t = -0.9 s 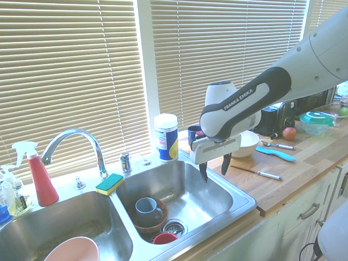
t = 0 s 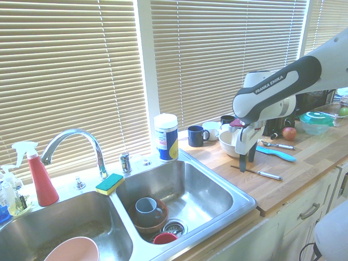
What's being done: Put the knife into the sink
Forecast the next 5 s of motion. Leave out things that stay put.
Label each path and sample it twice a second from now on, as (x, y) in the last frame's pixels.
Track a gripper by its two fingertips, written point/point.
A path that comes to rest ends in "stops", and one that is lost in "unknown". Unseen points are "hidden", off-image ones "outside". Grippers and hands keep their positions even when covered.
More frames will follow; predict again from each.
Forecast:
silver knife: (257, 172) (257, 172) (257, 172) (257, 172) (258, 173) (258, 172) (249, 168) (224, 172) (195, 180) (183, 197) (175, 210)
robot gripper: (243, 172)/(251, 162) (263, 180)/(271, 170) (264, 183)/(273, 173) (266, 181)/(272, 175) (268, 179)/(271, 176) (269, 179)/(271, 177) (260, 175)/(262, 173) (232, 180)/(235, 179) (200, 191)/(204, 189) (187, 209)/(190, 207) (178, 222)/(182, 220)

